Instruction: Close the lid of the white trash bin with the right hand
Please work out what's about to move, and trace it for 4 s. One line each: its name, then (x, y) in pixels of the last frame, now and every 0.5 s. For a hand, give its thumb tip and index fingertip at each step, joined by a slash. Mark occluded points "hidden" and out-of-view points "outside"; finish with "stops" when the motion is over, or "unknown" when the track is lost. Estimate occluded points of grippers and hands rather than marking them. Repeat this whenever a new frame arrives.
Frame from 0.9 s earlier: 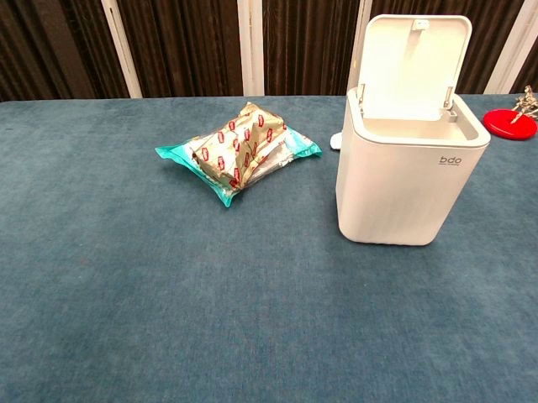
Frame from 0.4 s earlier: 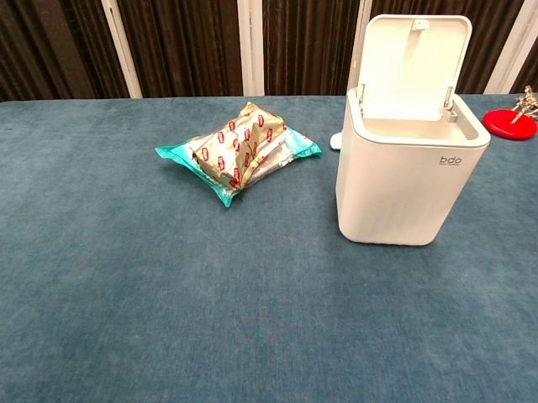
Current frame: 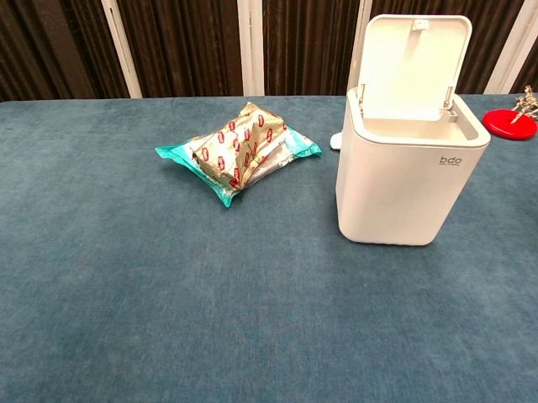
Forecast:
white trash bin lid: (412, 67) (412, 67) (412, 67) (412, 67) (415, 67) (418, 82) (416, 107) (408, 114) (411, 115)
right robot hand: outside outside outside (483, 23)/(437, 10) (475, 39)/(436, 17) (481, 74)/(428, 55) (480, 123)/(418, 107) (466, 150)/(407, 126) (493, 87)/(432, 60)

